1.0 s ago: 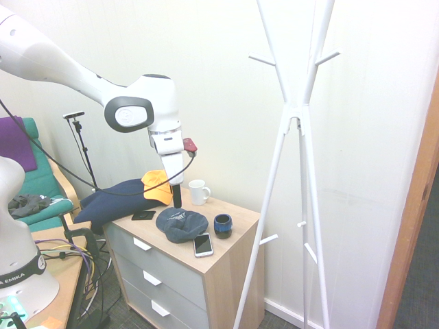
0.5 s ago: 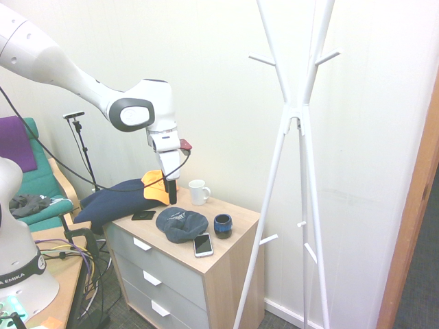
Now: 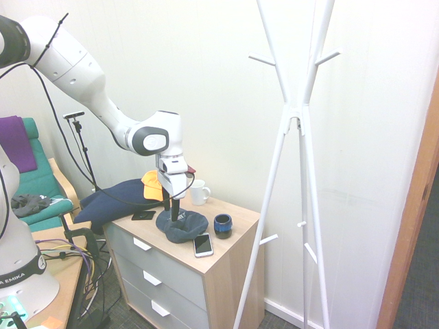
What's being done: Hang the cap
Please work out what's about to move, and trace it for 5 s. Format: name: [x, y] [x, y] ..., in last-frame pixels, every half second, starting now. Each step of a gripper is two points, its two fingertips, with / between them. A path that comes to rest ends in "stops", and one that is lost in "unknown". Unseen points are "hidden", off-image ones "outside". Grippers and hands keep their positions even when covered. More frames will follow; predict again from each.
blue baseball cap: [182, 225] [182, 225] [182, 225] [182, 225] [182, 225] [182, 226] [182, 214] [182, 194] [204, 111] [226, 45] [244, 66]
gripper: [175, 220]/[168, 210] [182, 237]/[173, 227] [187, 245]/[177, 235] [191, 246]/[181, 236] [192, 241]/[186, 236] [193, 239]/[191, 237] [194, 219]/[194, 219] [178, 163]/[178, 163] [197, 76]/[197, 76] outside [251, 6]/[251, 6]

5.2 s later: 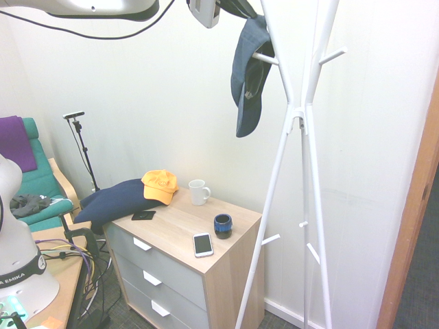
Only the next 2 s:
blue baseball cap: [252, 74] [255, 91] [256, 105] [260, 107] [260, 107]
gripper: [254, 20]/[254, 20] [252, 29]/[252, 29] [250, 25]/[249, 31] [240, 13]/[236, 30] [201, 55]/[191, 62]

